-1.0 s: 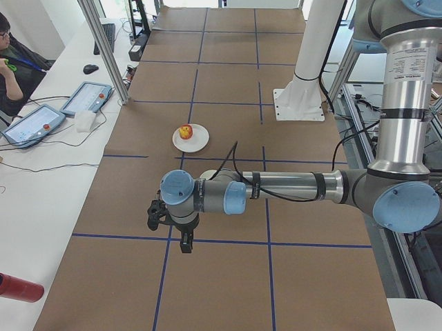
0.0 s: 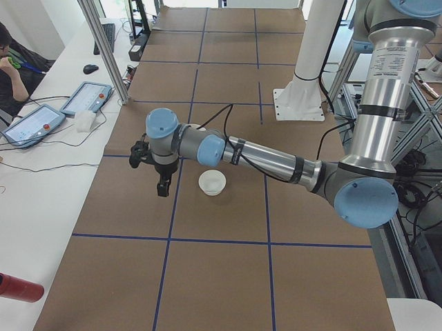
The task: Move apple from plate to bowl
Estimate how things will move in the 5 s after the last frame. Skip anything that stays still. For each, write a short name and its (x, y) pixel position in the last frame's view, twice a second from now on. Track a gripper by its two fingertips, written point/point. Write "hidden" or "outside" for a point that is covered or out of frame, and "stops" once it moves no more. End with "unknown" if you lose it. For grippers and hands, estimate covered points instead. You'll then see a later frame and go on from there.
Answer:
red-yellow apple: hidden (186, 132) (186, 132) (186, 132) (186, 132) (186, 132) (186, 132) (190, 136) (200, 147) (208, 160) (210, 174)
black robot gripper: (162, 197)/(165, 188) (173, 159)/(175, 153) (181, 144)/(182, 139) (189, 129)/(190, 124) (186, 134)/(187, 128) (185, 137)/(186, 131) (185, 138)/(186, 132) (189, 144)/(190, 137) (199, 155)/(200, 149) (207, 169)/(208, 162) (209, 183)/(210, 175)

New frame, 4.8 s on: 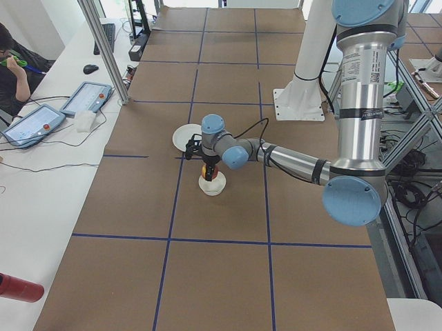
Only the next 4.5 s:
red-yellow apple: (210, 172) (211, 178) (211, 181) (211, 181) (211, 181) (211, 181) hidden hidden hidden hidden
black robot gripper: (209, 181)/(210, 173) (209, 186)/(210, 179) (204, 185)/(206, 178) (192, 193)/(194, 186) (175, 212)/(177, 204) (160, 230)/(162, 221) (171, 240)/(174, 231) (181, 249)/(183, 240) stops

